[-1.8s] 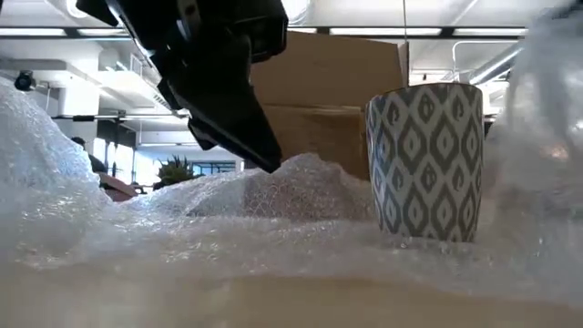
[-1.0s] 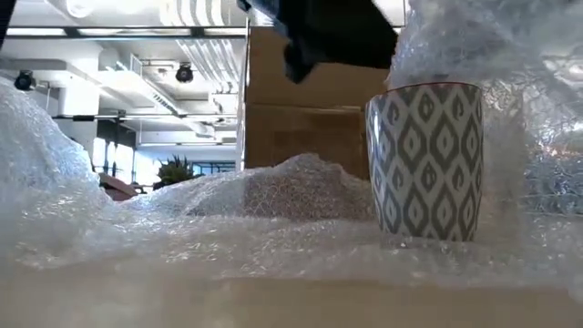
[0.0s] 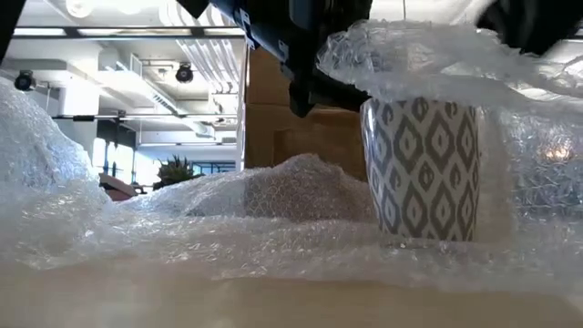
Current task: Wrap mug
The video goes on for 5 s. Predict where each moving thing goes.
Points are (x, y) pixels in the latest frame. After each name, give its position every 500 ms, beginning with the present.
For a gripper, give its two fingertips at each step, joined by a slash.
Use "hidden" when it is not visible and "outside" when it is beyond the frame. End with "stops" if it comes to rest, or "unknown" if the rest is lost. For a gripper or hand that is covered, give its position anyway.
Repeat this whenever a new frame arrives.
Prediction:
bubble wrap sheet: (379, 185) (377, 179) (374, 175) (369, 175) (366, 174) (366, 176) (367, 175) (371, 180) (373, 185) (371, 189) (368, 194)
left gripper: (396, 113)/(393, 98) (395, 113)/(391, 98) (394, 113)/(391, 98) (394, 113)/(391, 98) (394, 113)/(391, 98) (402, 108)/(400, 97) (404, 76)/(399, 67) (404, 92)/(400, 82) (405, 96)/(401, 87) (410, 54)/(405, 47) (414, 25)/(407, 21)
right gripper: (496, 51)/(532, 59) (457, 56)/(487, 67) (430, 59)/(454, 69) (424, 60)/(440, 65) (420, 87)/(432, 90) (405, 77)/(419, 82) (427, 102)/(440, 104) (409, 81)/(422, 84) (398, 69)/(411, 72) (419, 94)/(432, 95) (437, 109)/(449, 109)

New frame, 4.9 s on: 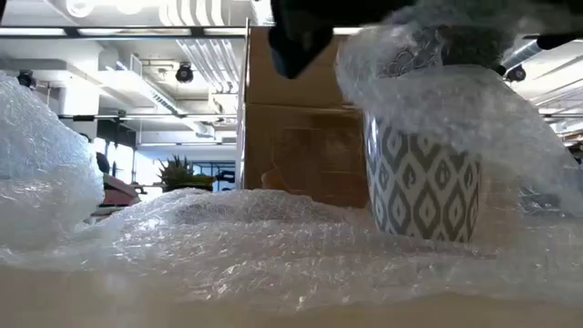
gray patterned mug: (424, 161) (428, 161) (431, 161) (435, 161) stops
bubble wrap sheet: (369, 192) (363, 201) (358, 210) (353, 217) (357, 219) (353, 214) stops
left gripper: (414, 20)/(407, 15) (413, 47)/(407, 41) (412, 74)/(407, 66) (413, 96)/(409, 87) (421, 92)/(415, 84) (421, 72)/(415, 64) (426, 64)/(420, 58) (432, 82)/(426, 75) (430, 98)/(424, 88) stops
right gripper: (435, 114)/(448, 114) (442, 88)/(453, 89) (448, 62)/(457, 64) (448, 49)/(457, 52) (440, 118)/(451, 120) (439, 127)/(450, 128) (439, 119)/(450, 121) (440, 94)/(451, 96) (442, 113)/(453, 115) (441, 124)/(451, 126) (439, 132)/(450, 133)

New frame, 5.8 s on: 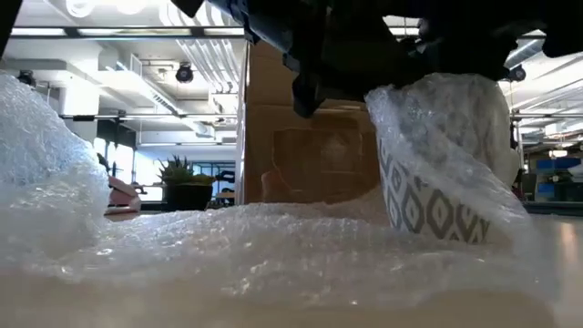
gray patterned mug: (438, 160) (440, 161) (441, 161) (442, 161) (442, 161) (442, 161) (442, 161) (445, 160) (451, 159) (439, 161) (435, 162)
bubble wrap sheet: (353, 213) (357, 213) (357, 213) (357, 213) (357, 213) (357, 213) (361, 213) (386, 188) (425, 149) (433, 148) (431, 149)
left gripper: (429, 99)/(424, 90) (432, 99)/(426, 90) (434, 99)/(428, 90) (433, 97)/(427, 88) (275, 71)/(281, 64) (167, 179)/(174, 173) (172, 215)/(167, 211) (245, 154)/(237, 149) (364, 27)/(357, 22) (407, 81)/(401, 73) (405, 106)/(402, 92)
right gripper: (435, 136)/(446, 137) (437, 125)/(448, 127) (448, 87)/(459, 87) (442, 128)/(453, 128) (475, 53)/(484, 55) outside (568, 128)/(578, 134) (554, 122)/(564, 128) (530, 113)/(540, 119) (479, 67)/(492, 74) (456, 61)/(470, 68)

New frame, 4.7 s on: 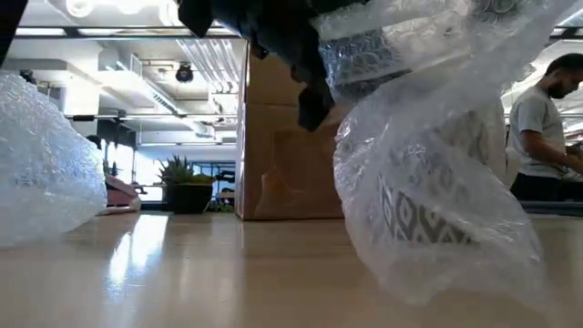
gray patterned mug: (434, 162) (435, 162) (437, 162) (439, 161) (441, 162) stops
bubble wrap sheet: (435, 148) (428, 149) (421, 151) (414, 153) (423, 162) (430, 168) (447, 148) (455, 140) (452, 153) (452, 162) (464, 162)
left gripper: (424, 103)/(419, 94) (392, 108)/(391, 91) (359, 112)/(364, 87) (326, 117)/(336, 84) (386, 107)/(387, 87) (432, 99)/(427, 90) (410, 69)/(409, 58) (415, 62)/(419, 51) (425, 87)/(425, 76) (422, 102)/(419, 91) (423, 81)/(420, 71)
right gripper: (458, 49)/(473, 56) (455, 69)/(469, 75) (452, 89)/(464, 94) (449, 109)/(460, 113) (436, 75)/(447, 79) (428, 53)/(439, 57) (438, 88)/(449, 91) (447, 106)/(458, 109) (448, 96)/(460, 98) (420, 62)/(432, 65) (436, 98)/(447, 100)

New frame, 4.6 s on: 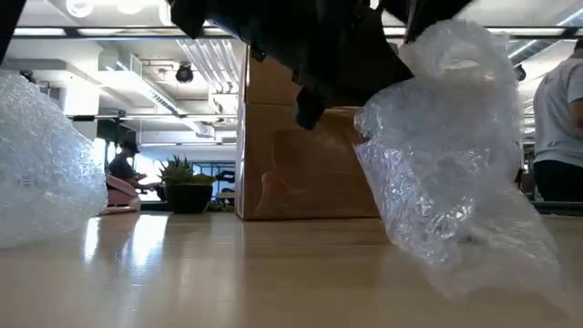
bubble wrap sheet: (453, 162) (466, 162) (465, 161) (449, 158) (442, 157) (442, 157) (443, 156) (445, 156) stops
left gripper: (422, 102)/(419, 91) (424, 76)/(420, 67) (437, 73)/(439, 58) (432, 94)/(430, 82) (429, 103)/(426, 93) (429, 103)/(425, 93) (427, 105)/(423, 95) (424, 107)/(420, 97) (421, 108)/(417, 97) stops
right gripper: (408, 51)/(419, 55) (443, 109)/(455, 111) (443, 112)/(455, 114) (445, 100)/(457, 102) (443, 103)/(455, 105) (439, 115)/(451, 117) (435, 113)/(447, 115) (430, 92)/(442, 94) (428, 84)/(440, 85) (438, 128)/(450, 129) (437, 131)/(448, 133)

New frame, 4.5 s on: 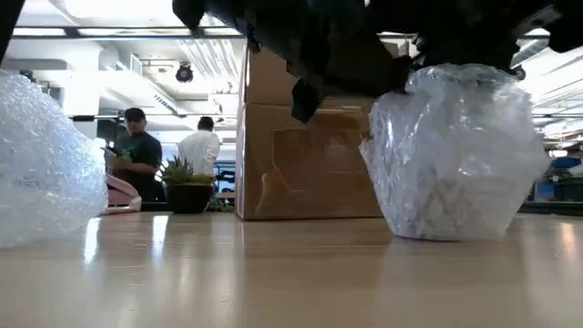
gray patterned mug: (440, 162) (441, 162) (443, 163) (443, 163) (442, 164) (438, 165) (423, 165) (406, 165) stops
bubble wrap sheet: (452, 152) (448, 154) (444, 156) (441, 158) (439, 159) (436, 160) (420, 160) (401, 159) stops
left gripper: (419, 102)/(415, 92) (420, 105)/(416, 95) (420, 107)/(417, 97) (419, 110)/(416, 100) (412, 112)/(409, 102) (405, 112)/(402, 101) (396, 108)/(394, 97) (385, 110)/(385, 98) stops
right gripper: (438, 128)/(450, 129) (437, 131)/(448, 133) (435, 135)/(447, 137) (433, 139)/(445, 139) (433, 139)/(444, 140) (430, 139)/(442, 140) (418, 121)/(429, 122) (404, 89)/(414, 91) (405, 116)/(416, 118) (407, 121)/(417, 123) (423, 98)/(432, 101)

